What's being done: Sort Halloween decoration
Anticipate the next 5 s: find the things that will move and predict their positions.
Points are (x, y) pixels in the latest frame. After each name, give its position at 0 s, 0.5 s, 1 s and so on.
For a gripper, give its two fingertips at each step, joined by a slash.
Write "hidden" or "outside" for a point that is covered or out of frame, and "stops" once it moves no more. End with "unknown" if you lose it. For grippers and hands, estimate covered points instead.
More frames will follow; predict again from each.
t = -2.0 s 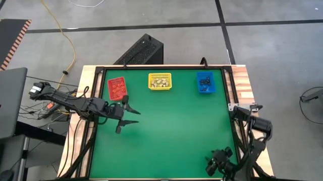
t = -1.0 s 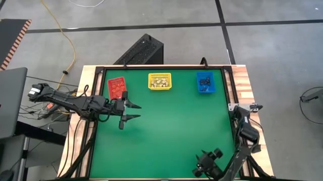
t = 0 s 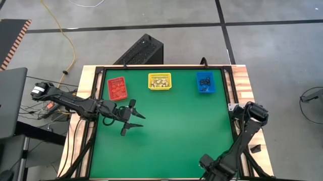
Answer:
robot's right gripper: (209, 177)/(214, 172) (208, 173)/(213, 169) (209, 172)/(214, 167) (209, 171)/(214, 167) (208, 174)/(213, 169) (207, 171)/(210, 167) (203, 167)/(206, 163) (205, 167)/(209, 162) (207, 171)/(212, 166) stops

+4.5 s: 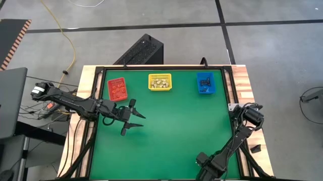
robot's left gripper: (145, 119)/(143, 125) (145, 119)/(143, 125) (145, 119)/(143, 125) (145, 119)/(143, 125) (146, 119)/(144, 125) (145, 119)/(143, 126) (144, 119)/(142, 126) (138, 119)/(136, 126) (130, 107)/(130, 112) (126, 98)/(126, 102) (127, 98)/(128, 102)
robot's right gripper: (208, 173)/(213, 168) (206, 172)/(211, 167) (206, 173)/(211, 168) (208, 172)/(211, 169) (195, 149)/(197, 145) (194, 99)/(196, 96) (207, 82)/(210, 80) (200, 79)/(205, 75) (188, 92)/(191, 86) (191, 99)/(192, 97) (193, 101)/(193, 100)

